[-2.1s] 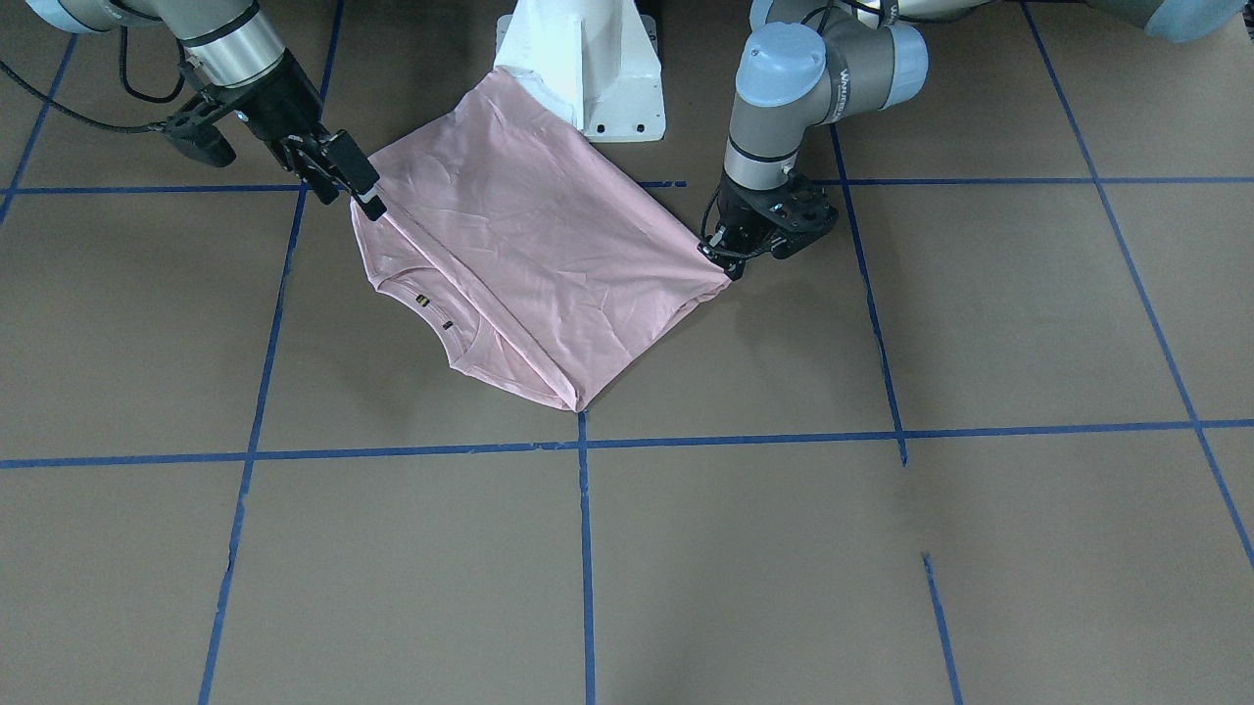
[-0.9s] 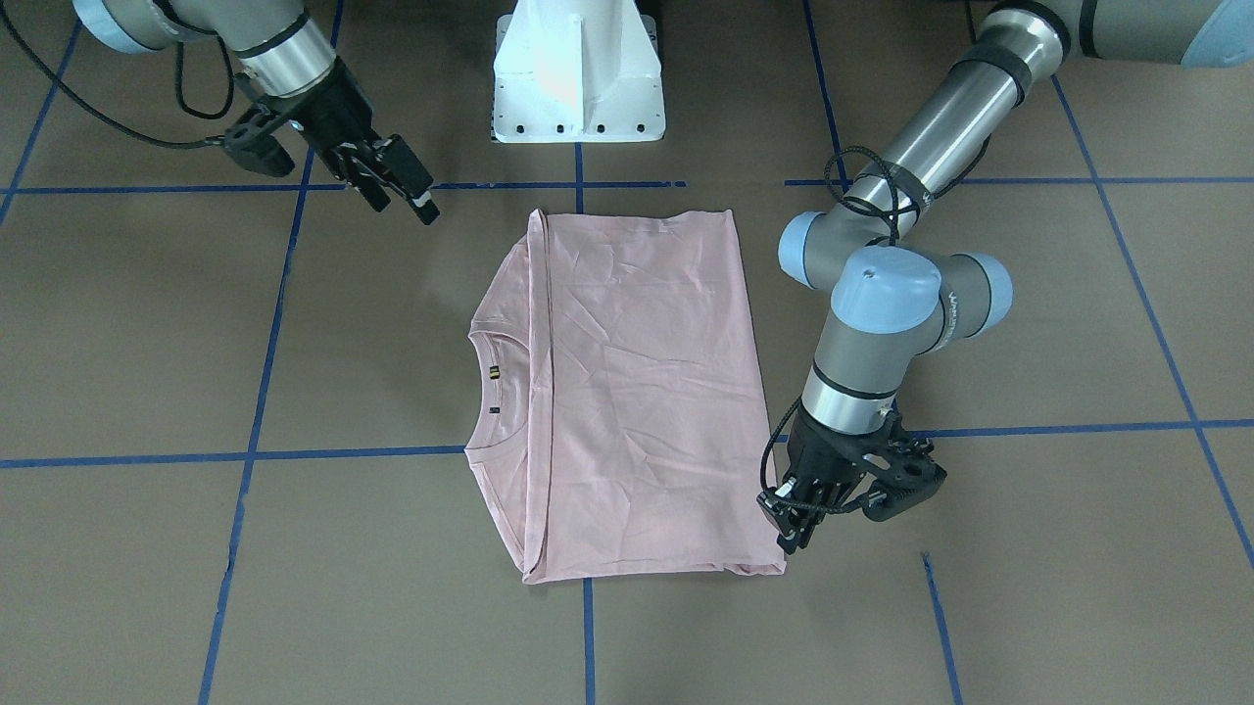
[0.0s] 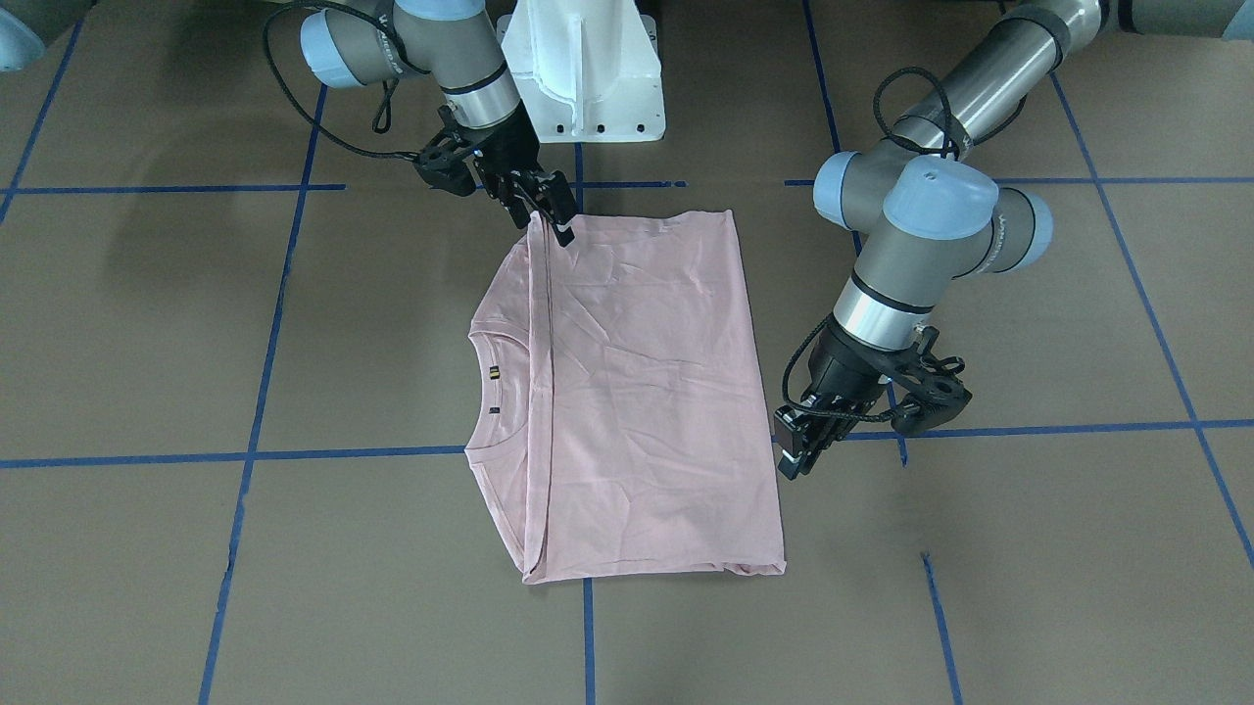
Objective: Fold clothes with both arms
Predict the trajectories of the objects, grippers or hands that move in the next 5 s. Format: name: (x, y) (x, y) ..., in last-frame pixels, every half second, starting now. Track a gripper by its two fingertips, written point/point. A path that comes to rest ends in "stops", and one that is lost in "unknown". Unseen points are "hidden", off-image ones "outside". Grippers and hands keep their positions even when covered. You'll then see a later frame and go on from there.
robot's left gripper: (798, 473)/(785, 478) (798, 449)/(786, 454) (796, 443)/(782, 449) (796, 443)/(782, 449) (795, 441)/(780, 446) (731, 324)/(716, 330) (727, 254)/(711, 265) (731, 234)/(713, 246) (741, 216)/(722, 229) (735, 212)/(720, 222) (724, 213)/(723, 213)
robot's right gripper: (568, 242)/(527, 226) (563, 260)/(524, 242) (555, 261)/(518, 242) (546, 259)/(521, 246) (536, 252)/(534, 251) (536, 244)/(534, 243) stops

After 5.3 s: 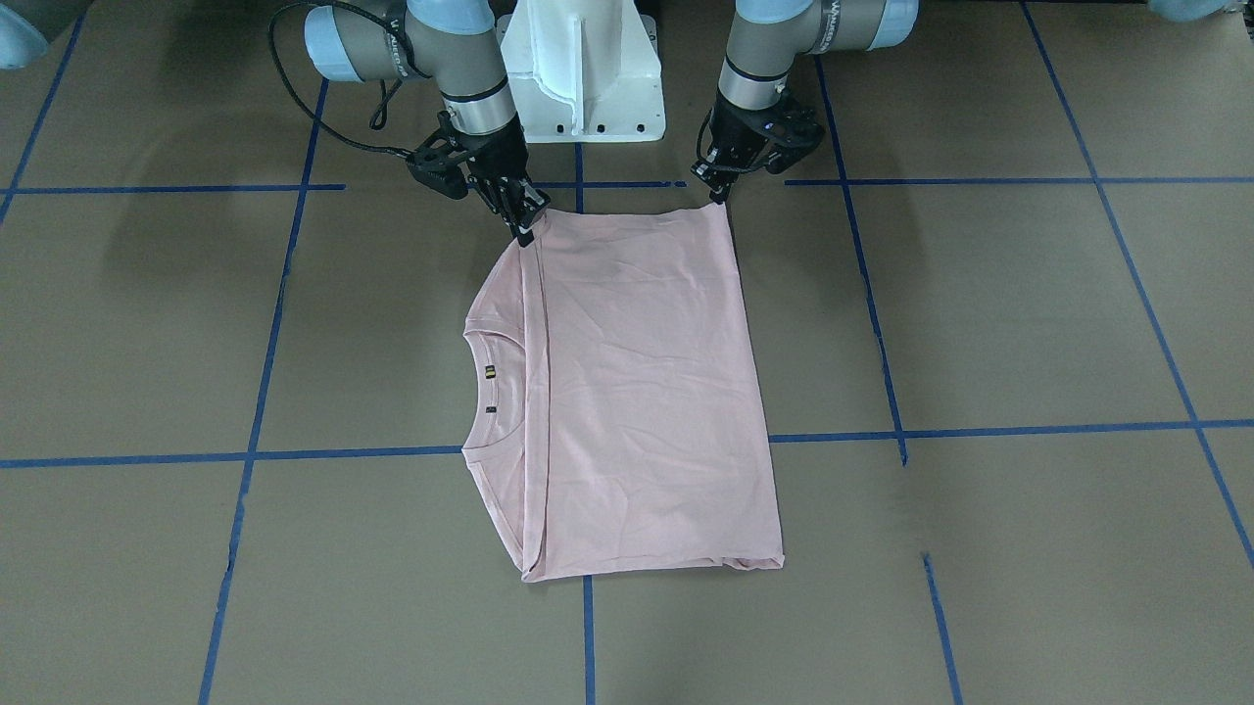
pink T-shirt: (621, 394) (606, 352) (603, 362) (605, 407) (601, 428) (597, 450) stops
robot's left gripper: (717, 204)/(717, 204) (700, 149)/(699, 149) (691, 213)/(690, 214) (719, 341)/(718, 342) (736, 424)/(735, 424) (771, 475)/(769, 477) (802, 507)/(771, 520) (773, 461)/(715, 477) (823, 357)/(759, 360) (1069, 332)/(987, 320) outside/(1231, 273)
robot's right gripper: (528, 242)/(526, 241) (518, 191)/(517, 190) (513, 247)/(511, 245) (529, 389)/(527, 387) (537, 475)/(535, 473) (520, 519)/(517, 515) (513, 586)/(484, 556) (515, 569)/(465, 524) (377, 503)/(332, 467) (95, 469)/(35, 456) outside

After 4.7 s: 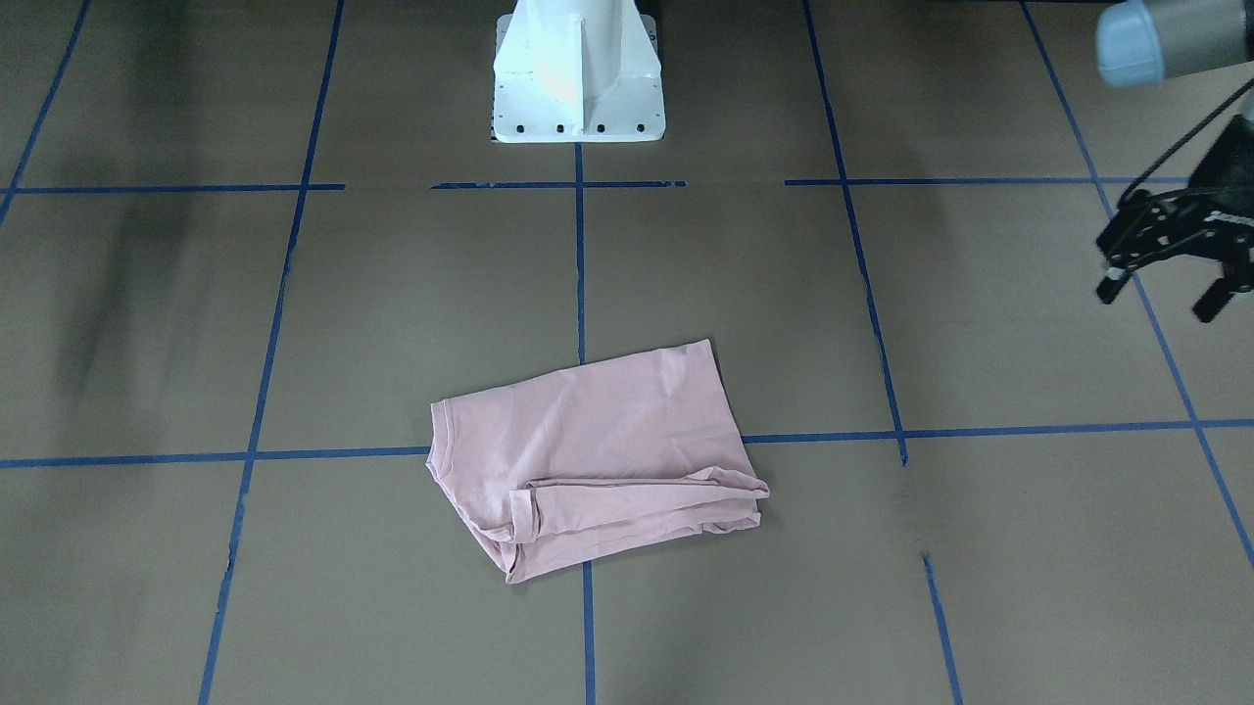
robot's left gripper: (1189, 323)/(1099, 305) outside outside outside outside outside/(1252, 177) outside/(1230, 188) outside/(1246, 206) stops

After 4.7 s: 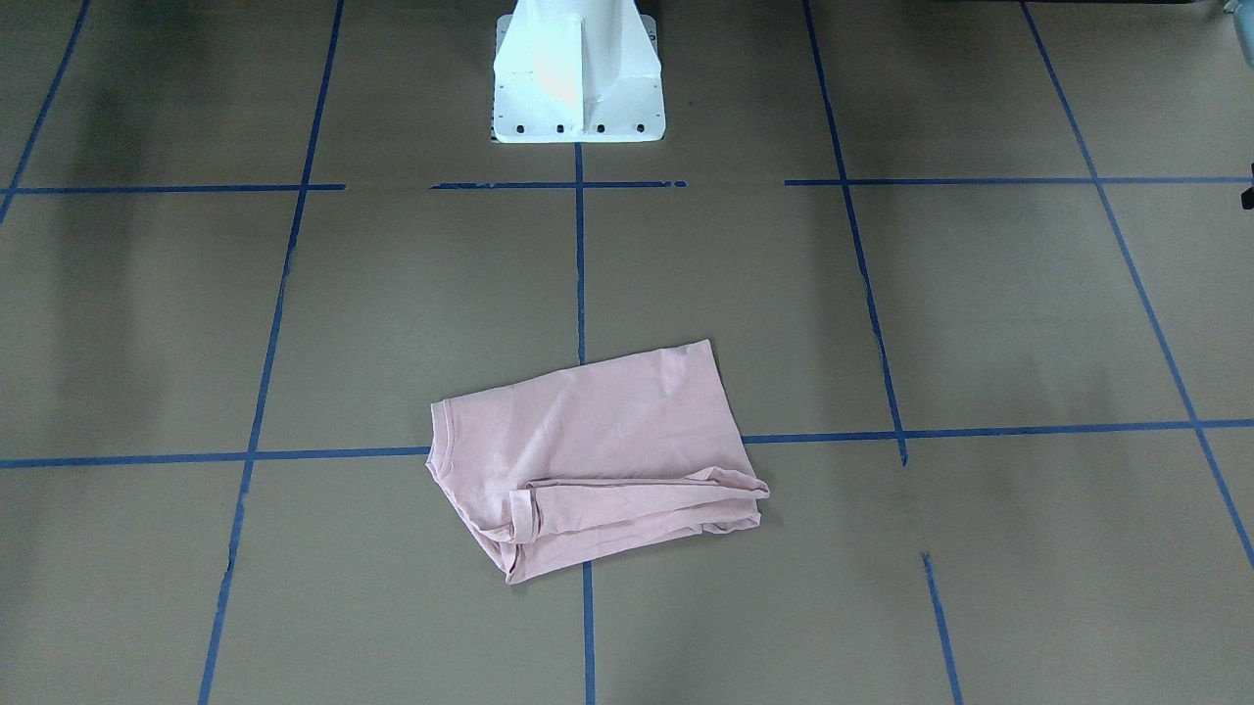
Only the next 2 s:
robot's left gripper: outside/(1249, 207) outside/(1247, 206) outside outside outside

